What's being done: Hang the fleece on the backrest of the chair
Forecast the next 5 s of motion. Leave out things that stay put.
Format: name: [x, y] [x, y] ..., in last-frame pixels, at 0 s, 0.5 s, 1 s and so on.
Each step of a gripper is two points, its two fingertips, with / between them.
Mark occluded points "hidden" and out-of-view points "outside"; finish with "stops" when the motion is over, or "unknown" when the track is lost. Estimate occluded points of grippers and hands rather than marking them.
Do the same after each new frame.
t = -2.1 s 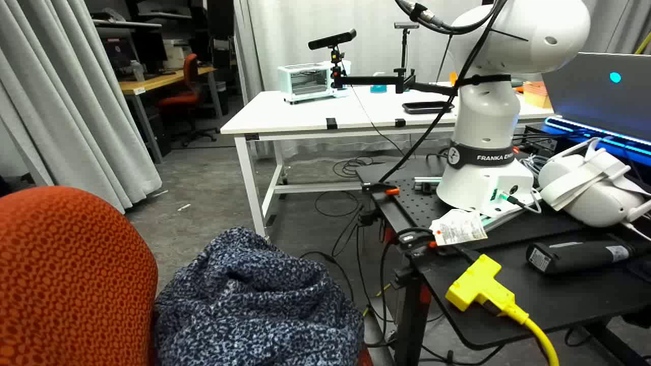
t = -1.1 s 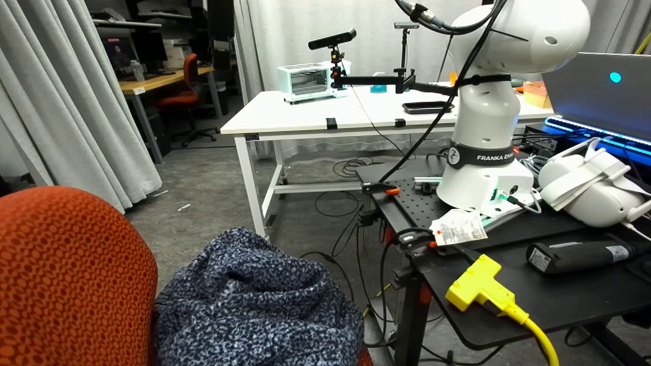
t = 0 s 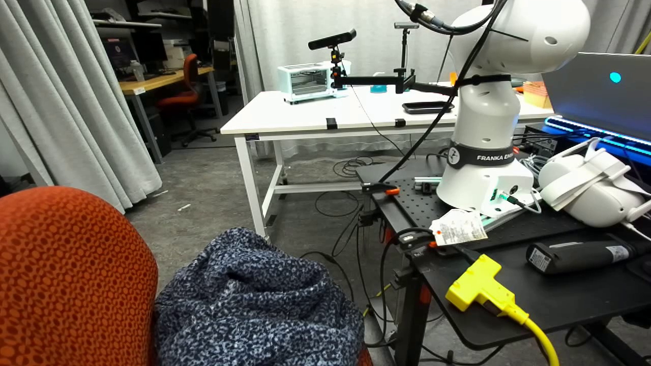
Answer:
gripper: [216, 47]/[220, 67] [216, 47]/[220, 67] [216, 64]/[215, 81] [221, 119]/[216, 140] [236, 168]/[233, 194] [237, 169]/[234, 195] [265, 208]/[269, 237] [285, 236]/[286, 265] [279, 255]/[279, 284] [260, 268]/[259, 293] [263, 283]/[262, 290]

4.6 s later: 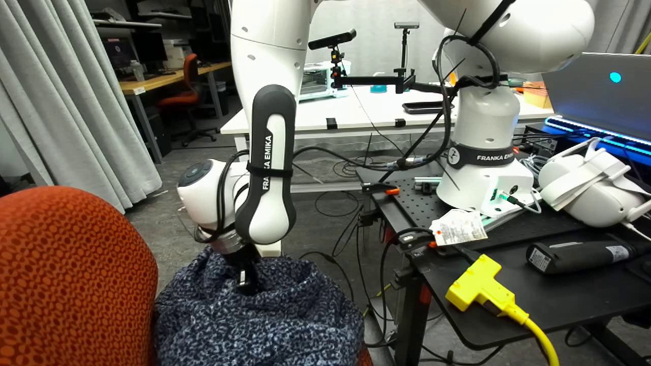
dark blue speckled fleece: [258, 312] [258, 310] [252, 301] [236, 281] [201, 237] [166, 219] [139, 239] [125, 236] [123, 246] [123, 261] [126, 276]
gripper: [259, 272]/[258, 293] [264, 284]/[264, 287] [245, 245]/[245, 246] [196, 167]/[195, 168] [132, 73]/[131, 74] [56, 42]/[55, 43] outside outside outside outside outside

